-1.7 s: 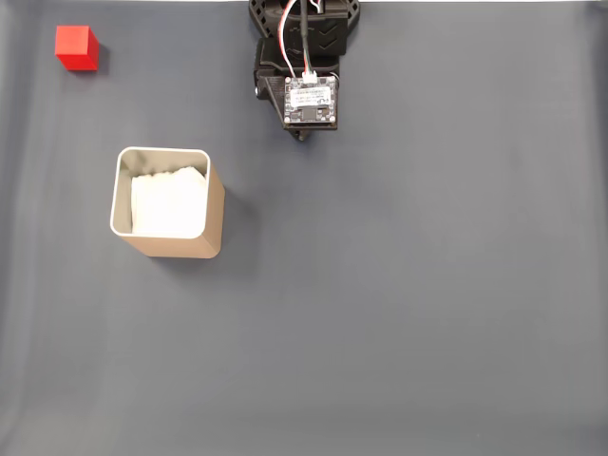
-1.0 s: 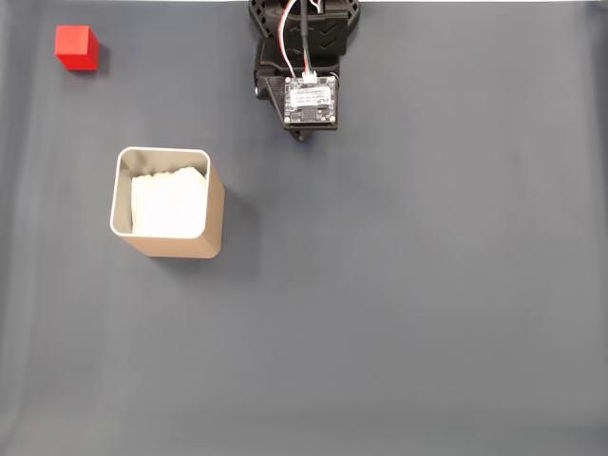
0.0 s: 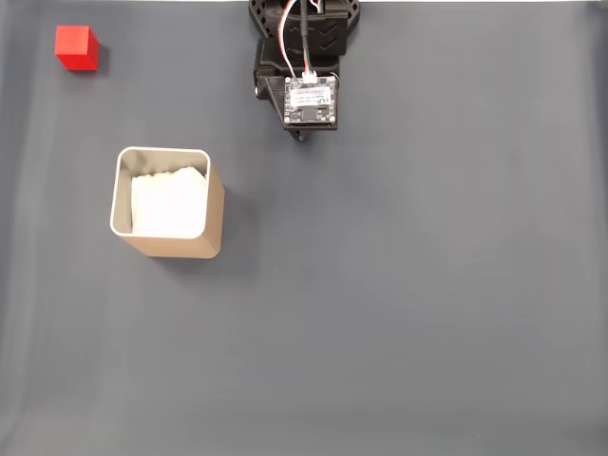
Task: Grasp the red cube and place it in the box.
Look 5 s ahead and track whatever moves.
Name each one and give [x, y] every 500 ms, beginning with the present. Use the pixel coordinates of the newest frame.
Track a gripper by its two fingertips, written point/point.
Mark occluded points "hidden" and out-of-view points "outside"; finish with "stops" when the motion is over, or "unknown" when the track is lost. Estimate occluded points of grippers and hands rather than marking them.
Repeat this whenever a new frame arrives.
black robot gripper: [298, 139]/[302, 141] [298, 142]/[303, 144] [298, 146]/[304, 148] [285, 150]/[292, 152] [223, 151]/[230, 155] [162, 153]/[167, 158] [115, 132]/[119, 139] [78, 97]/[81, 104] [52, 63]/[53, 70] [47, 30]/[48, 38] outside

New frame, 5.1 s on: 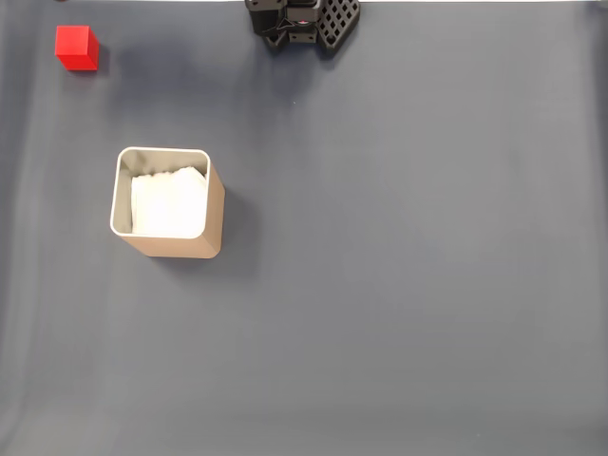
black robot gripper: outside [69, 0]/[70, 21] [71, 0]/[68, 65] [69, 6]/[63, 82] [66, 11]/[57, 99] [64, 9]/[52, 98] [62, 7]/[48, 93] [63, 14]/[48, 99] [66, 17]/[50, 96] [68, 19]/[51, 92] [67, 22]/[57, 75]

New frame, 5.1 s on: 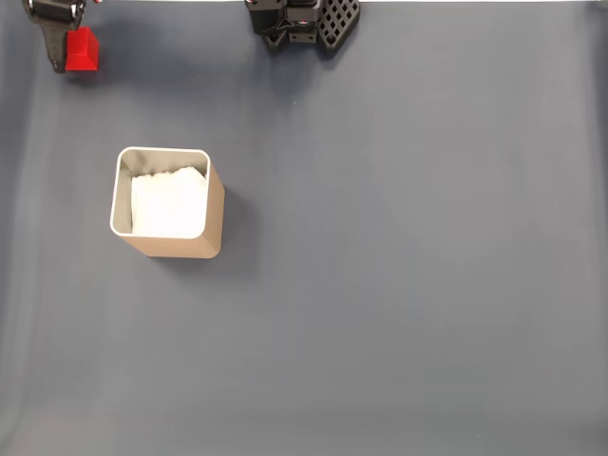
red cube: [77, 48] [79, 43] [80, 42] [81, 41] [81, 40] [80, 42] [67, 46] [46, 64] [38, 100] [57, 134] [98, 153]
black robot gripper: [67, 23]/[59, 71] [67, 23]/[60, 66] [77, 25]/[72, 66] [80, 24]/[76, 66] [82, 24]/[80, 65] [82, 25]/[80, 67] [69, 28]/[69, 71] [47, 46]/[52, 91] [36, 82]/[50, 129] [48, 115]/[76, 163] [83, 135]/[122, 180]

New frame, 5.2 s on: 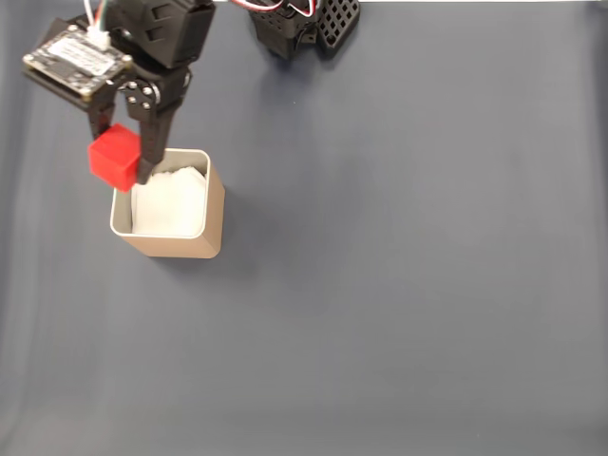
red cube: [117, 158] [127, 166] [138, 175] [149, 184] [160, 199] [171, 213] stops
black robot gripper: [100, 141]/[142, 183] [109, 149]/[153, 190] [117, 158]/[165, 196] [124, 166]/[177, 203] [119, 171]/[190, 210] [114, 177]/[203, 218] [154, 185]/[213, 211] [205, 195]/[221, 201] [242, 187]/[250, 190] [271, 175]/[279, 177] [280, 167]/[288, 169]

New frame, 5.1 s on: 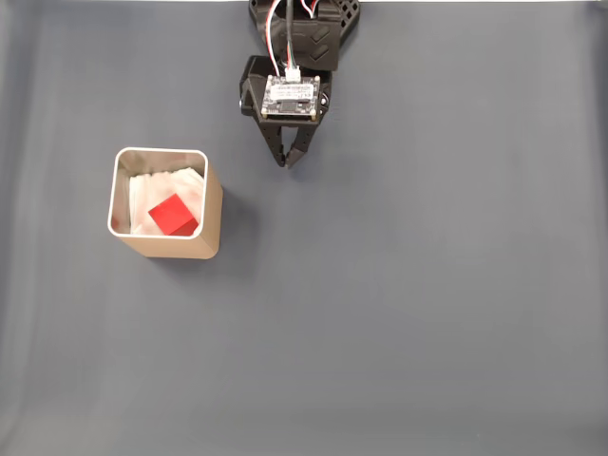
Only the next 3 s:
black robot gripper: [281, 165]/[289, 167] [287, 159]/[293, 161] [294, 147]/[299, 150] [296, 141]/[301, 143] stops

